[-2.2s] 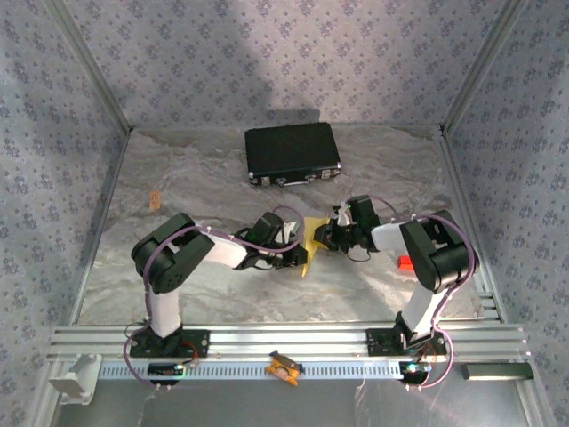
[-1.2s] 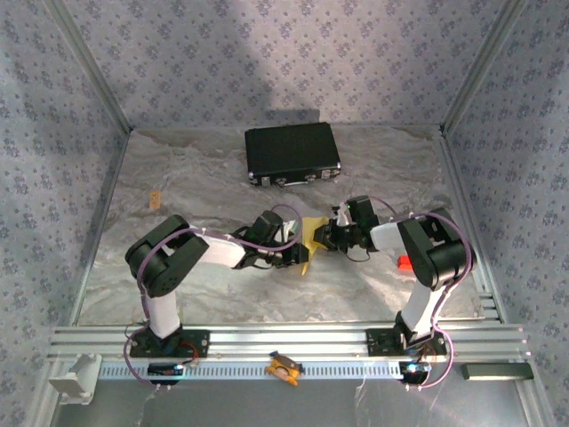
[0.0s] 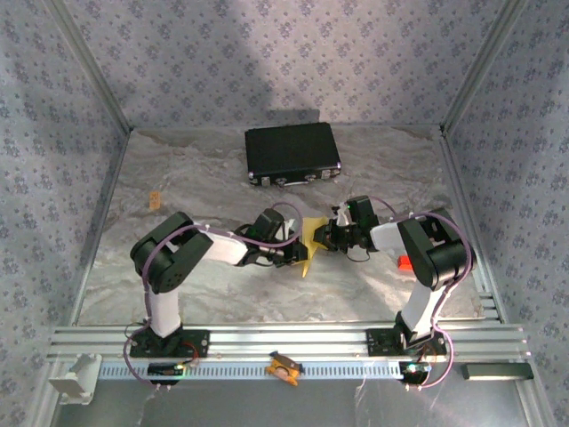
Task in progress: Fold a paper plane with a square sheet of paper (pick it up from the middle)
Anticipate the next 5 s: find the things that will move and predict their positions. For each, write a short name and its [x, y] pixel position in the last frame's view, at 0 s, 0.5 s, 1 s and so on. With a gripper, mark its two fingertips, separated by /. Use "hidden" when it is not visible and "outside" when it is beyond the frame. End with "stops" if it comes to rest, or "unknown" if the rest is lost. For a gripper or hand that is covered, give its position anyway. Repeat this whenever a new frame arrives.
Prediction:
robot's left gripper: [309, 258]/[309, 258] [309, 262]/[309, 262] [309, 266]/[309, 265] [307, 265]/[310, 263] [309, 257]/[311, 256] [309, 260]/[309, 260] [309, 262]/[310, 261] [309, 264]/[311, 263] [309, 267]/[311, 267] [308, 272]/[308, 272] [308, 274]/[308, 274]

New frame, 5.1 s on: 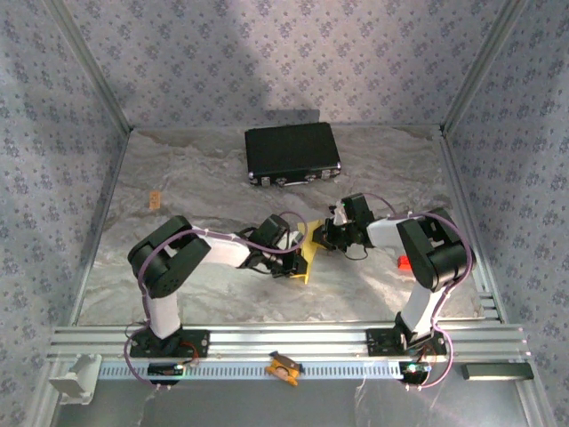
robot's left gripper: [307, 274]/[308, 274] [297, 271]/[302, 270] [313, 253]/[314, 253] [314, 261]/[315, 261] [313, 265]/[313, 265] [309, 275]/[309, 275] [304, 287]/[304, 287] [295, 268]/[296, 268] [306, 261]/[306, 261] [303, 264]/[303, 264] [301, 266]/[301, 266]
robot's right gripper: [311, 241]/[312, 242] [310, 241]/[311, 241] [310, 241]/[310, 241] [310, 241]/[310, 241] [310, 241]/[310, 241] [310, 241]/[310, 241] [309, 241]/[310, 242] [309, 244]/[310, 244] [309, 247]/[310, 248] [321, 234]/[323, 235] [307, 251]/[308, 251]

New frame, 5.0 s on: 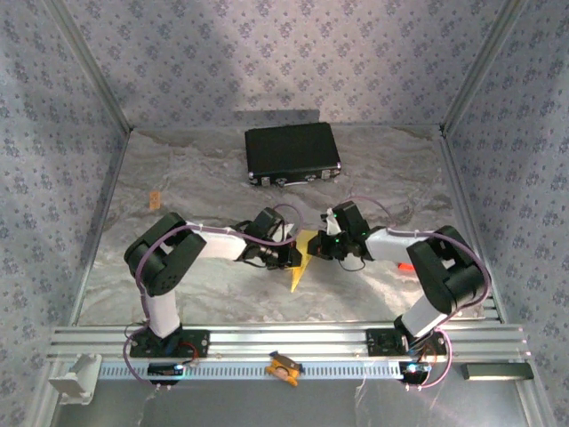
robot's right gripper: [307, 251]/[308, 251] [307, 248]/[308, 248] [319, 234]/[320, 234] [325, 221]/[326, 222] [307, 246]/[307, 246] [307, 245]/[307, 245] [307, 245]/[307, 245] [302, 249]/[303, 249] [302, 264]/[302, 264] [315, 243]/[315, 243] [321, 242]/[324, 244]

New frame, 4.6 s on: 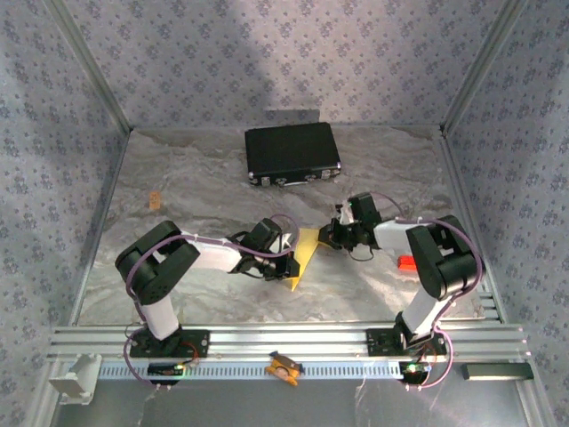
yellow paper plane: [304, 253] [304, 252] [304, 252] [304, 252] [304, 252] [305, 252] [305, 253] [285, 250] [276, 249] stops
robot's left gripper: [300, 276]/[300, 276] [289, 252]/[295, 250] [284, 260]/[291, 259] [289, 264]/[294, 263] [295, 265]/[299, 264] [300, 264]/[303, 263] [301, 266]/[301, 266] [280, 255]/[280, 255] [270, 256]/[271, 256] stops
robot's right gripper: [317, 239]/[318, 239] [320, 249]/[323, 251] [313, 258]/[317, 260] [308, 260]/[312, 262] [307, 261]/[310, 262] [307, 261]/[309, 263] [307, 260]/[310, 262] [316, 252]/[320, 254] stops

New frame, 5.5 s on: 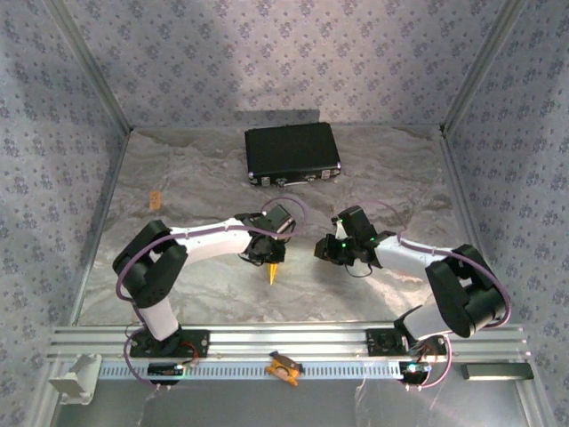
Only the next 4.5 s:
robot's left gripper: [272, 257]/[275, 257] [271, 259]/[275, 259] [271, 259]/[277, 260] [276, 259]/[286, 259] [277, 259]/[287, 258] [276, 258]/[287, 259] [273, 254]/[288, 254] [249, 227]/[268, 226] [151, 223]/[183, 211] [150, 216]/[182, 209]
robot's right gripper: [315, 253]/[320, 255] [315, 253]/[320, 255] [315, 253]/[320, 255] [317, 249]/[322, 251] [320, 246]/[325, 248] [321, 247]/[326, 249] [325, 244]/[331, 247] [358, 205]/[381, 211] [386, 206]/[410, 208] [379, 212]/[409, 212]

